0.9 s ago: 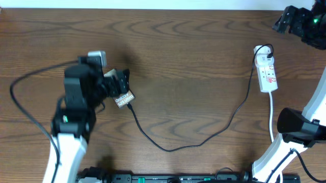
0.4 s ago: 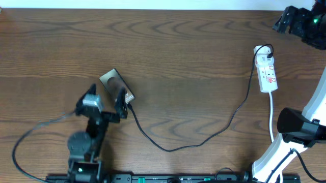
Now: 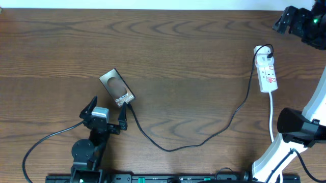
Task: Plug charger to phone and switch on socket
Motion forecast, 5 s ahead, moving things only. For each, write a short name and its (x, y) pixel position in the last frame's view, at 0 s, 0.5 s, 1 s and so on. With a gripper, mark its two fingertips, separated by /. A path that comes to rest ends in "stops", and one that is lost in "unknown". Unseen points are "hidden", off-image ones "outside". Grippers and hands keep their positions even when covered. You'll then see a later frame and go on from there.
robot's right gripper: (275, 26)/(303, 38) (275, 26)/(303, 38) (275, 26)/(303, 38) (275, 26)/(303, 38) (275, 24)/(303, 36) (261, 33)/(289, 40) (249, 72)/(277, 75) (240, 99)/(266, 101) (234, 105)/(262, 102) stops

